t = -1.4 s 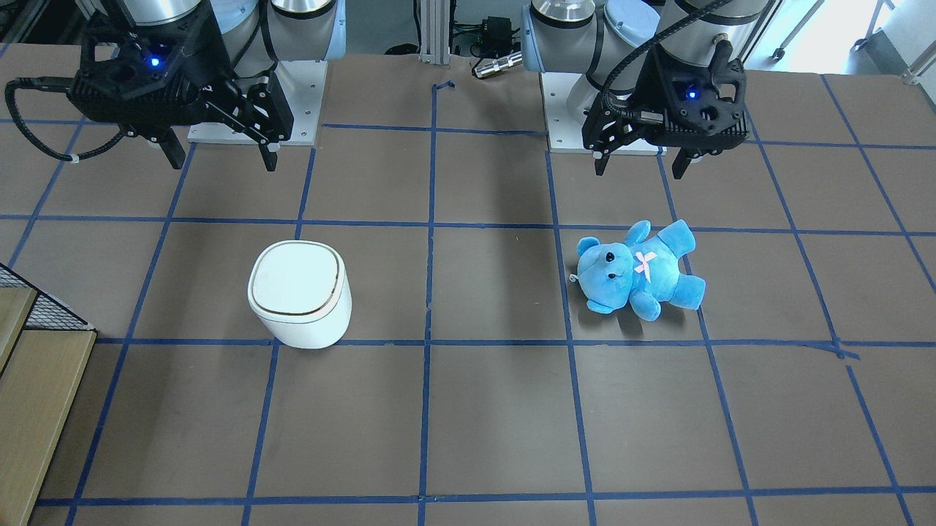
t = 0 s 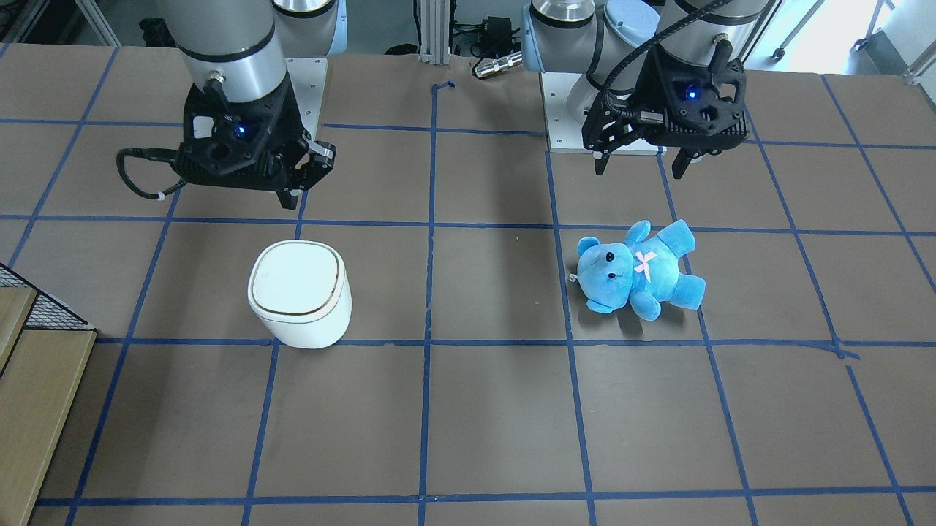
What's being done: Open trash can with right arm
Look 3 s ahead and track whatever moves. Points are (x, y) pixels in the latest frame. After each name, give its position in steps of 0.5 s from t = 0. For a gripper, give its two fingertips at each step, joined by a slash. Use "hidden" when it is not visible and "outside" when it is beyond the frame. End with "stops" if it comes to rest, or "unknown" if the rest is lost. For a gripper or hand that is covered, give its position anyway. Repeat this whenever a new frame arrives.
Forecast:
robot's right gripper: (290, 203)/(286, 202) (299, 251)/(299, 251) (287, 271)/(287, 271) (290, 275)/(290, 275) (283, 268)/(275, 267) (272, 203)/(209, 196) (271, 163)/(185, 156)

